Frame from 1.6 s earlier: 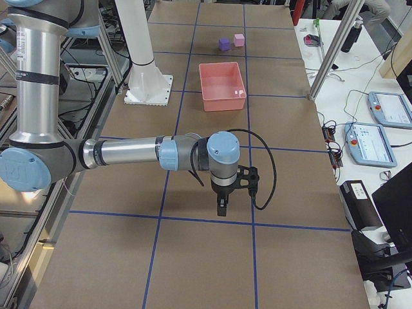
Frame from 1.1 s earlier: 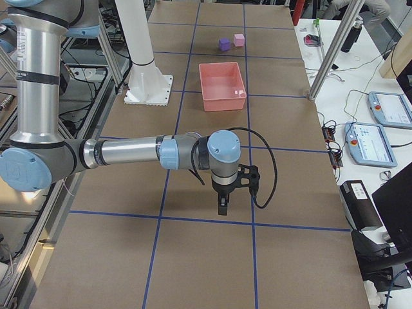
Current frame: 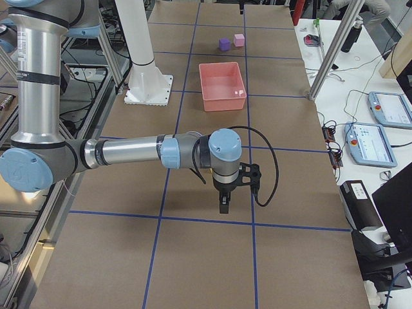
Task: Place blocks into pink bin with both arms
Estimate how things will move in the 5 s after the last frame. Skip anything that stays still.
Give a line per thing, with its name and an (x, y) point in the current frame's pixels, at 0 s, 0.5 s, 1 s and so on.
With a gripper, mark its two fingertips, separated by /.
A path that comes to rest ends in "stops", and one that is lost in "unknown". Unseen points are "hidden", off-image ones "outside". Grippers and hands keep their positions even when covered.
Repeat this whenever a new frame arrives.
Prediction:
purple block: (224, 44) (224, 44) (224, 44) (224, 44) (224, 44) (228, 39) (233, 34) (238, 28) (231, 45) (225, 62) (222, 75)
robot's left gripper: (241, 8)/(240, 15) (230, 26)/(233, 33) (223, 32)/(226, 39) (221, 36)/(224, 43) (221, 38)/(225, 45) (222, 40)/(224, 46) (226, 34)/(229, 38) (234, 26)/(238, 29) (230, 36)/(237, 39) (221, 62)/(227, 65) (217, 71)/(225, 76)
robot's right gripper: (226, 186)/(225, 209) (226, 186)/(225, 209) (227, 185)/(226, 208) (227, 185)/(226, 208) (227, 185)/(226, 208) (227, 185)/(226, 208) (229, 181)/(228, 204) (233, 169)/(233, 192) (233, 159)/(234, 181) (232, 156)/(232, 176) (228, 153)/(229, 172)

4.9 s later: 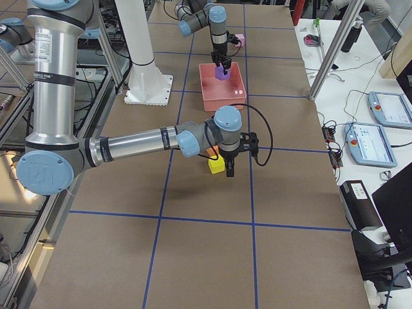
purple block: (223, 73) (221, 83) (219, 93) (219, 95) (219, 95) (219, 95) (219, 95) (219, 95) hidden hidden (219, 95)
yellow block: (216, 164) (216, 164) (216, 164) (216, 164) (216, 164) (216, 164) (216, 164) (220, 159) (231, 137) (238, 107) (234, 76)
robot's left gripper: (219, 71)/(225, 75) (216, 69)/(226, 75) (219, 68)/(228, 74) (220, 67)/(229, 73) (220, 67)/(229, 73) (219, 68)/(229, 73) (219, 68)/(229, 73) (220, 67)/(229, 72) (226, 51)/(231, 58) (237, 31)/(239, 39) (239, 29)/(241, 36)
robot's right gripper: (229, 154)/(230, 173) (225, 147)/(227, 164) (222, 139)/(227, 154) (219, 145)/(225, 159) (219, 150)/(226, 164) (218, 155)/(224, 170) (214, 156)/(221, 170) (217, 155)/(221, 164) (228, 139)/(232, 150) (241, 97)/(243, 108) (234, 71)/(235, 80)

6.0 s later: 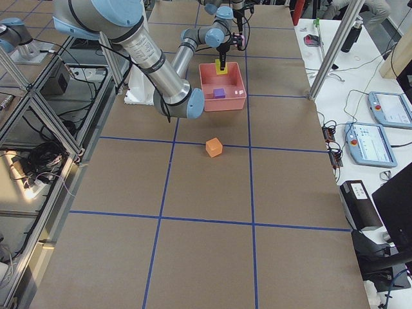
pink block: (239, 40) (239, 40) (239, 40) (239, 40) (239, 40) (239, 39) (239, 39) (239, 32) (232, 37) (221, 47) (212, 59)
yellow block: (221, 67) (221, 72) (221, 77) (221, 77) (221, 77) (221, 77) (221, 77) (221, 77) hidden hidden (221, 77)
robot's left gripper: (239, 28)/(240, 35) (239, 28)/(239, 36) (238, 30)/(239, 37) (238, 31)/(239, 39) (238, 32)/(239, 39) (240, 35)/(241, 42) (240, 37)/(241, 41) (241, 29)/(242, 33) (239, 25)/(242, 29) (222, 44)/(225, 48) (212, 57)/(215, 61)
robot's right gripper: (222, 63)/(222, 70) (219, 66)/(219, 73) (218, 63)/(218, 73) (218, 62)/(218, 72) (219, 62)/(219, 72) (220, 62)/(220, 72) (224, 63)/(224, 74) (229, 75)/(230, 86) (230, 96)/(234, 107) (223, 116)/(230, 127) (215, 128)/(222, 140)

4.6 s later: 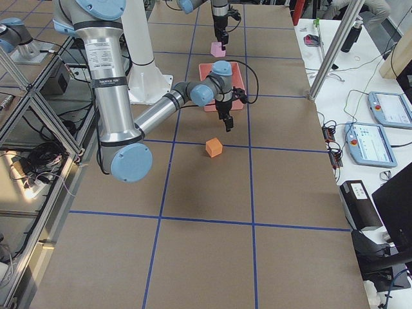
pink block: (218, 50) (211, 61) hidden hidden hidden (218, 87) stops
orange block: (214, 147) (214, 147) (214, 147) (214, 147) (214, 147) (214, 147) (214, 146) (215, 144) (217, 142) (223, 125) (234, 97)
robot's left gripper: (219, 47)/(222, 51) (211, 59)/(215, 63) (217, 70)/(221, 74) (217, 68)/(223, 76) (218, 68)/(223, 76) (218, 67)/(224, 75) (218, 67)/(224, 75) (219, 67)/(224, 75) (220, 66)/(225, 74) (228, 56)/(232, 64) (240, 30)/(241, 38)
robot's right gripper: (221, 120)/(228, 132) (214, 129)/(221, 141) (213, 130)/(220, 143) (213, 133)/(220, 145) (213, 136)/(221, 148) (214, 138)/(222, 150) (213, 140)/(221, 152) (213, 139)/(221, 151) (214, 139)/(219, 147) (224, 127)/(229, 137) (235, 92)/(237, 100)

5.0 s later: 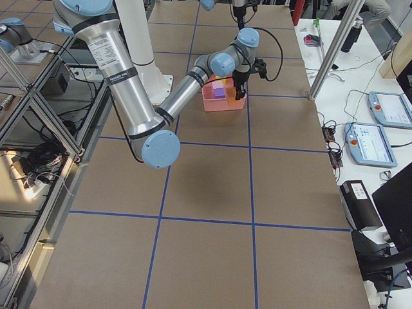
orange block: (234, 97) (232, 85) (230, 76) (231, 86) hidden hidden hidden (231, 86) stops
robot's left gripper: (240, 30)/(241, 37) (242, 17)/(241, 25) (241, 20)/(240, 27) (239, 19)/(239, 27) (241, 19)/(241, 27) (243, 10)/(241, 18) outside/(236, 5) outside/(231, 1) outside outside outside
robot's right gripper: (235, 91)/(237, 100) (231, 71)/(231, 78) (231, 70)/(232, 78) (231, 70)/(232, 82) (239, 90)/(239, 103) (251, 122)/(253, 137) (246, 162)/(249, 182) (231, 190)/(235, 212) (230, 191)/(234, 213) (228, 191)/(232, 213) (223, 188)/(226, 211)

